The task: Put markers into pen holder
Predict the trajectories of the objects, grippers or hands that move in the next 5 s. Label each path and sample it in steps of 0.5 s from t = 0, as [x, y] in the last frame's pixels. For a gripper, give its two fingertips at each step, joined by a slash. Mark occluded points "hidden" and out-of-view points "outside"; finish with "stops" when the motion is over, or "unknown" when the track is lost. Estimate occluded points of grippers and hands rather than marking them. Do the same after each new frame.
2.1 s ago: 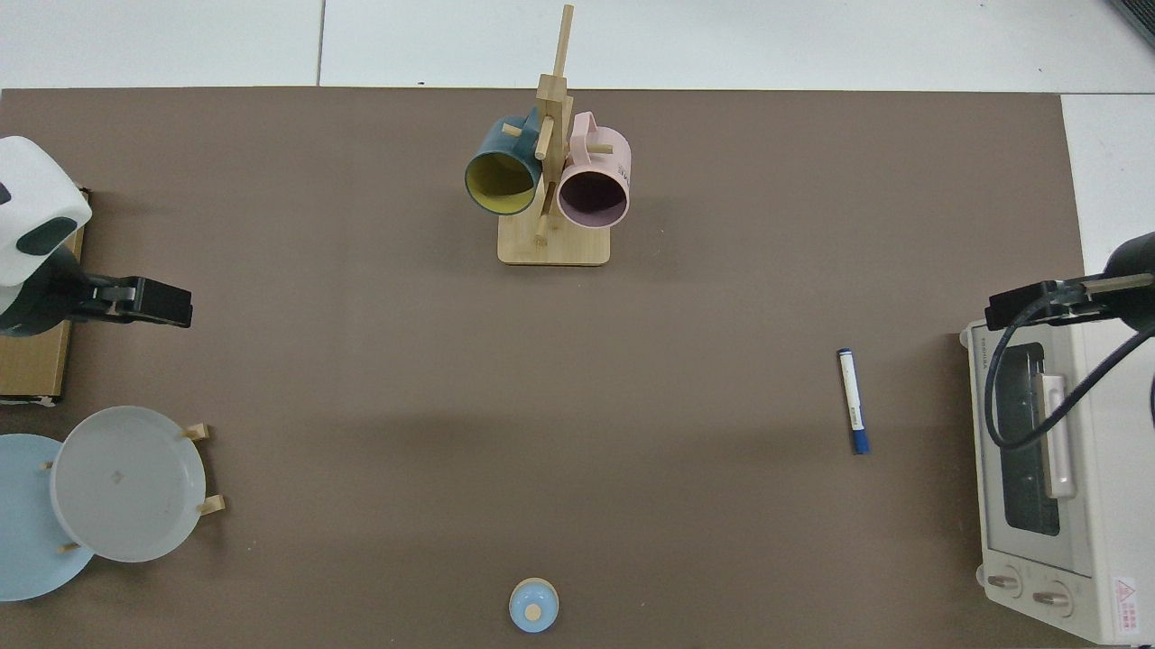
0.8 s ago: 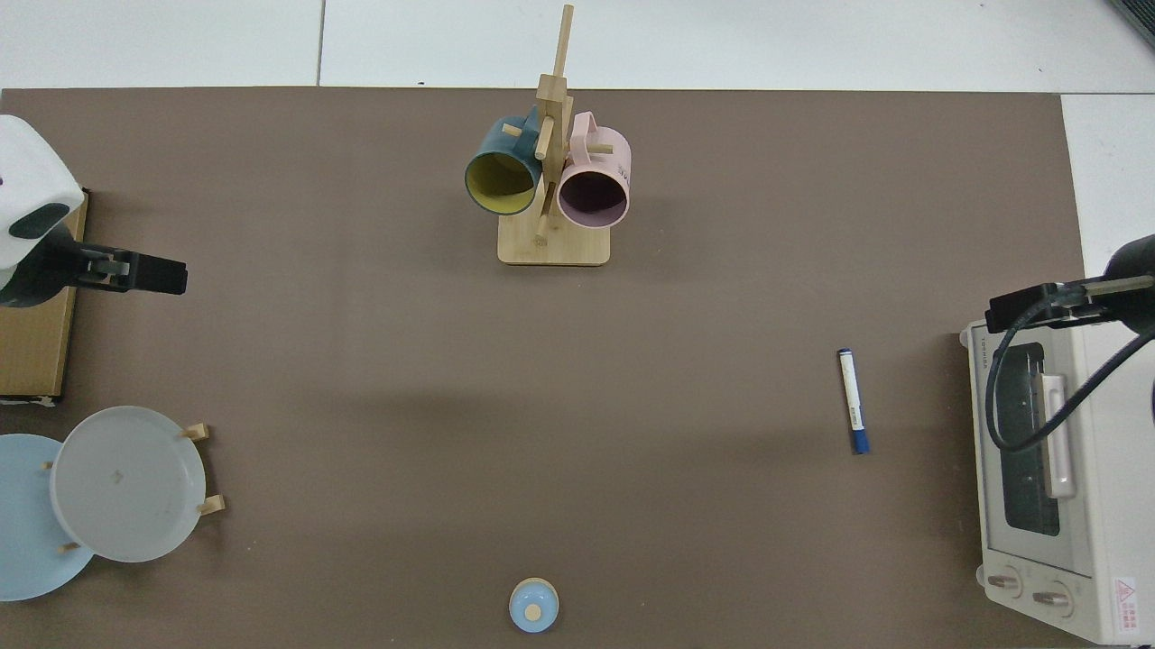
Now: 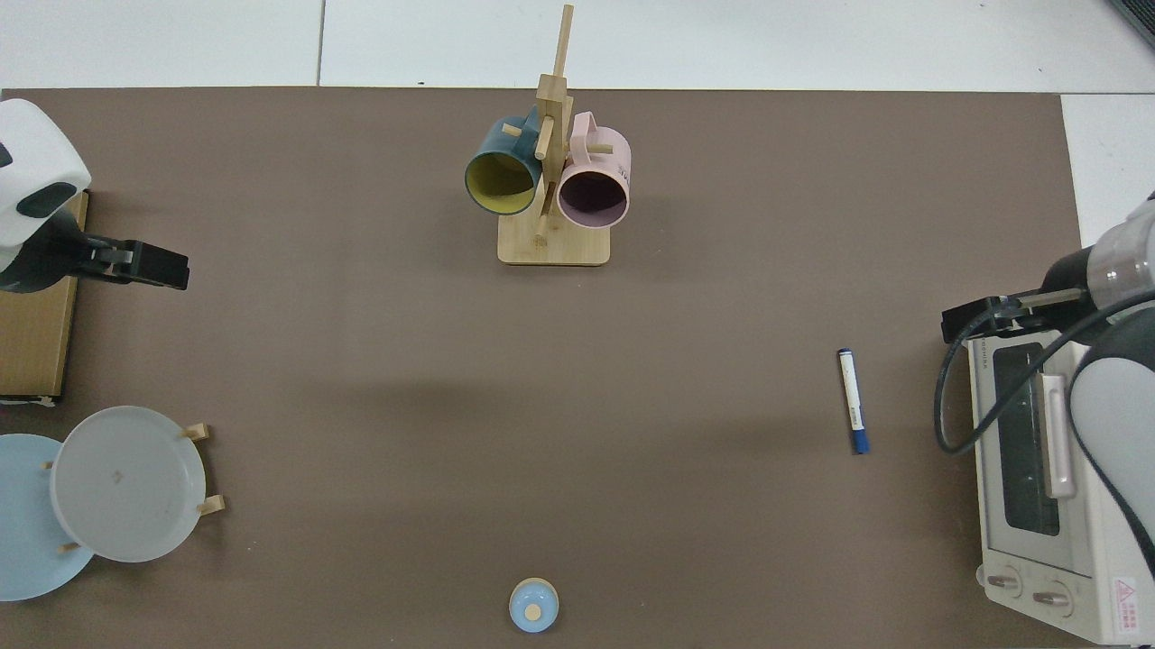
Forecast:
white marker with blue cap: [854, 400] [854, 400] [854, 400] [854, 400] [853, 401] [842, 399] [797, 386] [690, 380] [551, 379] [526, 377] [503, 375]
left gripper: [186, 274]/[180, 269] [191, 275]/[186, 268] [191, 320]/[181, 314] [195, 340]/[184, 329] [194, 347]/[183, 333] [190, 358]/[176, 327] [195, 352]/[172, 263] [225, 353]/[221, 258] [314, 383]/[300, 282] [388, 403]/[377, 304] [474, 420]/[467, 334]
right gripper: [942, 324]/[946, 332] [854, 342]/[861, 351] [834, 371]/[873, 368] [837, 373]/[866, 370] [842, 373]/[857, 371] [834, 369]/[848, 370] [797, 359]/[812, 364] [706, 355]/[716, 371] [576, 362]/[582, 378] [548, 362]/[552, 379] [522, 362]/[523, 380]

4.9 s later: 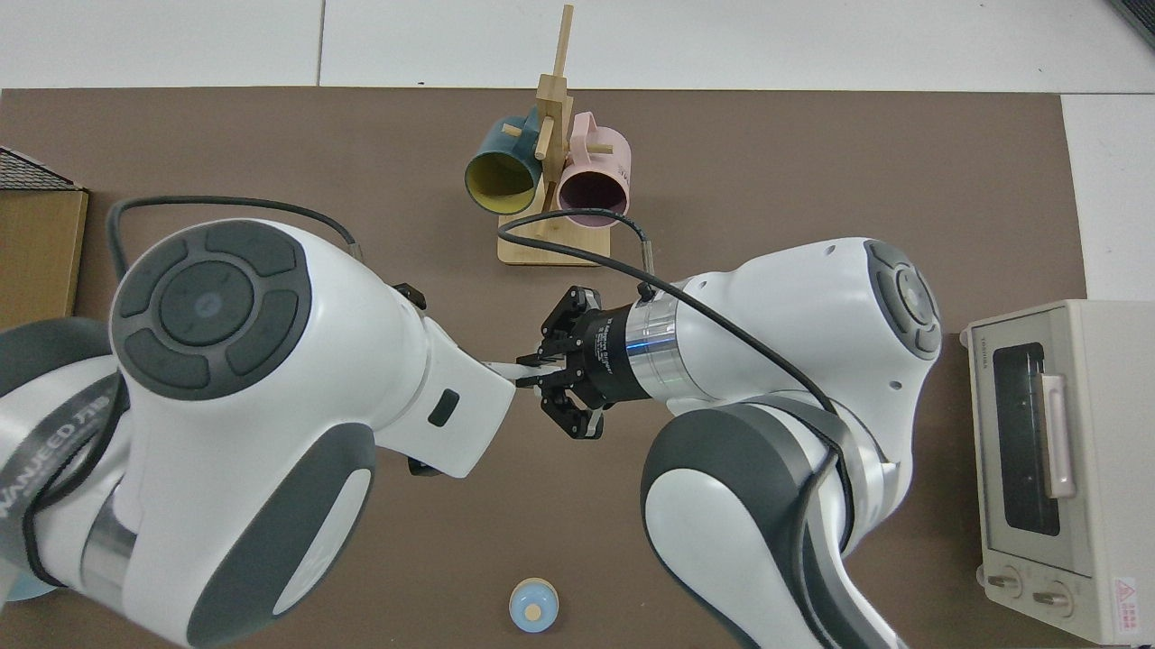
white marker with blue cap: [503, 375] [503, 375] [499, 376] [417, 359] [327, 350] [195, 344] [4, 344] hidden hidden hidden hidden
left gripper: [473, 425]/[466, 328] [480, 387]/[476, 368] [476, 385]/[474, 369] [392, 372]/[389, 356] [303, 364]/[299, 349] [165, 359]/[160, 344] outside outside outside outside outside
right gripper: [522, 362]/[523, 380] [521, 362]/[523, 381] [520, 363]/[525, 387] [593, 338]/[639, 423] [699, 324]/[733, 375] [804, 323]/[815, 337] [946, 334]/[949, 341] [968, 339]/[971, 346] [970, 339]/[973, 346] [972, 339]/[976, 346] [975, 347]/[980, 352]

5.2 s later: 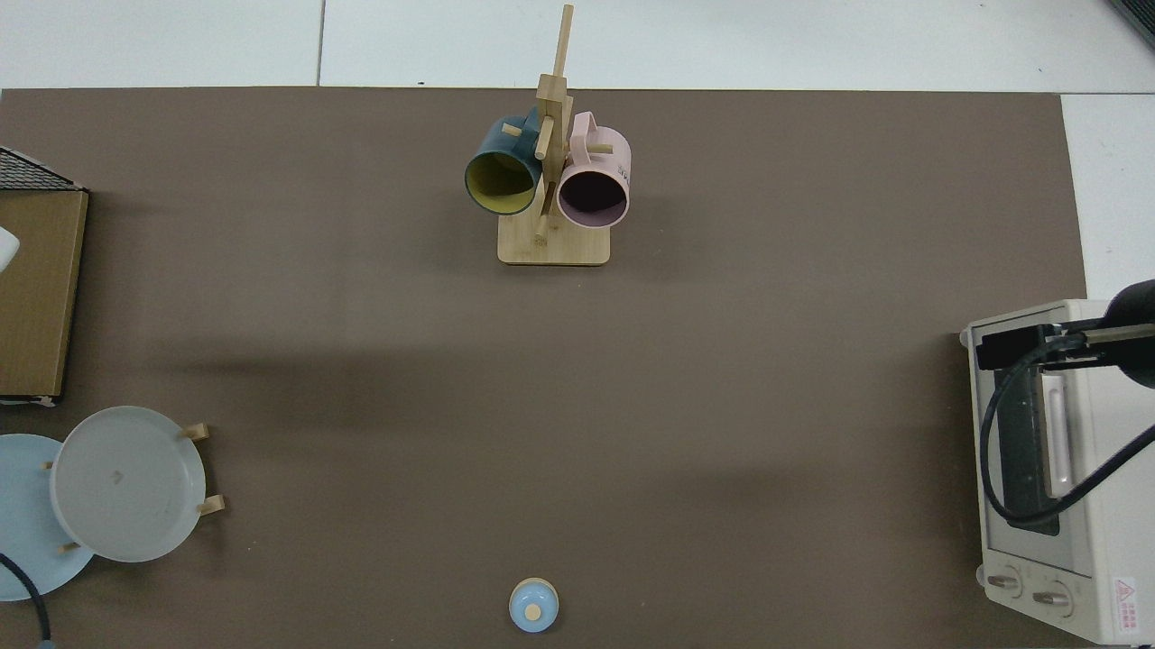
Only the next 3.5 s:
left gripper: outside [28, 352]/[21, 345] [145, 327]/[139, 318] [181, 296]/[176, 287] [152, 298]/[146, 287] [131, 310]/[125, 297] [135, 321]/[129, 307] [146, 332]/[140, 318]

